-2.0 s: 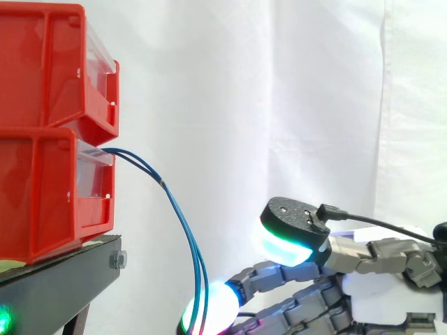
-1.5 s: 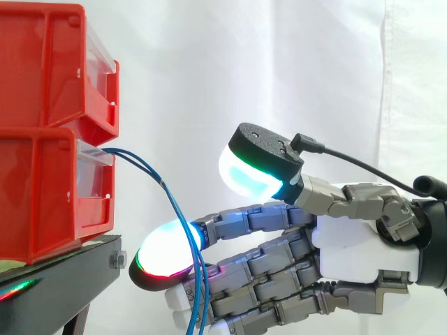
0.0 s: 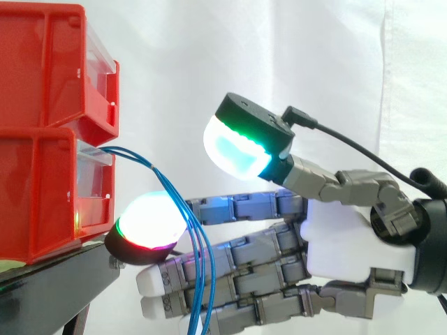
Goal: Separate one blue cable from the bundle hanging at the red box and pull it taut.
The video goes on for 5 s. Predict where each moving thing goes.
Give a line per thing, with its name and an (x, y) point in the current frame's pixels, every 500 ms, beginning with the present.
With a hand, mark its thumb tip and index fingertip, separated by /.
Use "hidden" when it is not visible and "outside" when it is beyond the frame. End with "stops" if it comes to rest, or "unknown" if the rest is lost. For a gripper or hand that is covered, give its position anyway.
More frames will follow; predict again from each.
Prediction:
blue cable: (189, 219) (188, 218) (189, 217) (200, 214) (209, 212) (216, 209) (223, 205) (230, 201) (236, 199) stops
blue cable with yellow tag: (187, 223) (186, 222) (188, 221) (199, 218) (208, 214) (214, 211) (222, 207) (229, 203) (234, 199) stops
blue cable: (186, 216) (185, 216) (187, 215) (198, 213) (207, 211) (214, 209) (222, 205) (229, 201) (234, 198) stops
five-fingered robot hand: (212, 145)/(133, 225) (201, 160)/(136, 234) (192, 170)/(140, 237) (187, 156)/(148, 219) (182, 151)/(156, 207) (178, 162)/(163, 203) (186, 154)/(170, 200) (195, 146)/(177, 197) (198, 148)/(183, 195) (197, 158)/(184, 193) (198, 159)/(184, 191)

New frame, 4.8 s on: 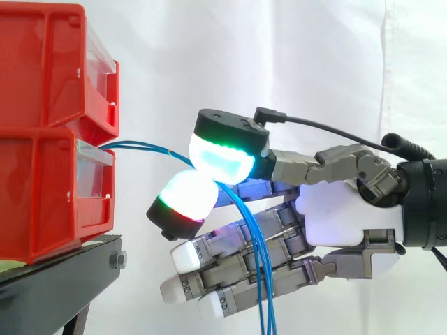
blue cable: (235, 198) (238, 196) (241, 194) (243, 193) (242, 194) (241, 194) (242, 192) (244, 191) (249, 187) (252, 184) (251, 183)
blue cable with yellow tag: (231, 198) (235, 196) (239, 195) (237, 196) (237, 195) (237, 195) (237, 194) (236, 193) (243, 186) (246, 181) (245, 181)
blue cable: (234, 198) (237, 196) (240, 194) (241, 194) (240, 194) (239, 193) (240, 192) (242, 190) (246, 185) (249, 182) (249, 181)
five-fingered robot hand: (198, 161)/(183, 193) (198, 158)/(186, 190) (198, 155)/(188, 187) (199, 155)/(189, 186) (203, 145)/(186, 186) (204, 139)/(185, 186) (198, 154)/(185, 184) (205, 157)/(193, 186) (212, 142)/(200, 183) (213, 137)/(202, 178) (210, 149)/(202, 178)

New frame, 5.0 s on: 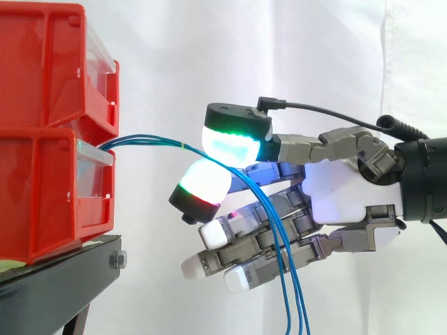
blue cable with yellow tag: (245, 181) (217, 198) (188, 215) (177, 222) stops
blue cable: (249, 181) (250, 181) (251, 181) (250, 181) (241, 183) (211, 198) (199, 203) stops
five-fingered robot hand: (210, 149)/(202, 178) (213, 138)/(201, 177) (216, 127)/(200, 175) (214, 133)/(200, 175) (212, 152)/(201, 176) (220, 161)/(201, 179) (215, 138)/(208, 181) (215, 150)/(211, 180) (217, 139)/(212, 179) (215, 149)/(214, 179) (216, 152)/(214, 178)

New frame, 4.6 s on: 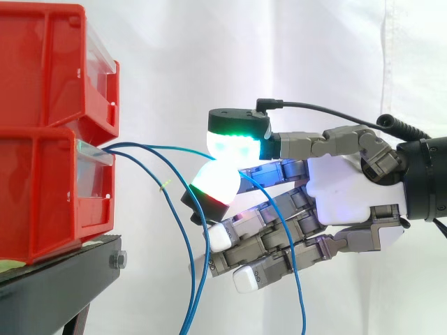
blue cable: (256, 184) (258, 182) (261, 180) (260, 169) (256, 145) (256, 140) (257, 140) (254, 148) (251, 155) (252, 153) (253, 150)
five-fingered robot hand: (214, 153)/(214, 179) (216, 151)/(214, 177) (218, 150)/(213, 176) (223, 142)/(217, 169) (233, 125)/(226, 152) (233, 117)/(228, 150) (230, 125)/(230, 151) (232, 125)/(232, 161) (234, 126)/(234, 169) (235, 137)/(236, 167) (233, 130)/(237, 165)

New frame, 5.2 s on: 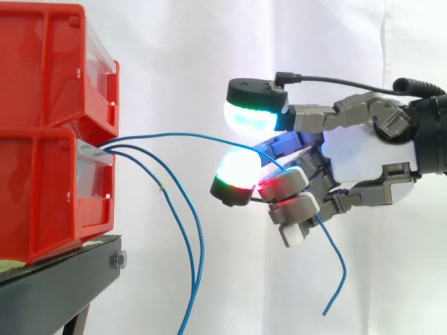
blue cable: (253, 149) (251, 149) (252, 149) (254, 150) (255, 150) (259, 153) (258, 152) (258, 151) (257, 148) (269, 164) (272, 172)
blue cable: (193, 209) (193, 209) (193, 209) (193, 209) (193, 209) (193, 209) (193, 209) (193, 209) (193, 209) (191, 210) (184, 217)
five-fingered robot hand: (233, 122)/(237, 164) (233, 137)/(237, 165) (234, 137)/(237, 164) (235, 134)/(237, 164) (236, 130)/(237, 164) (236, 136)/(238, 166) (237, 133)/(238, 165) (237, 132)/(237, 164) (237, 135)/(237, 162) (246, 149)/(245, 175) (249, 156)/(249, 182)

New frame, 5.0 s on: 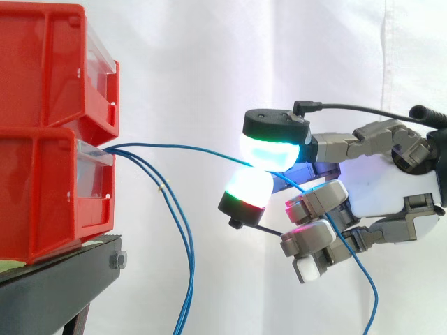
blue cable: (272, 172) (269, 193) (268, 194) (267, 194) (266, 193) stops
five-fingered robot hand: (249, 156)/(249, 182) (257, 181)/(256, 207) stops

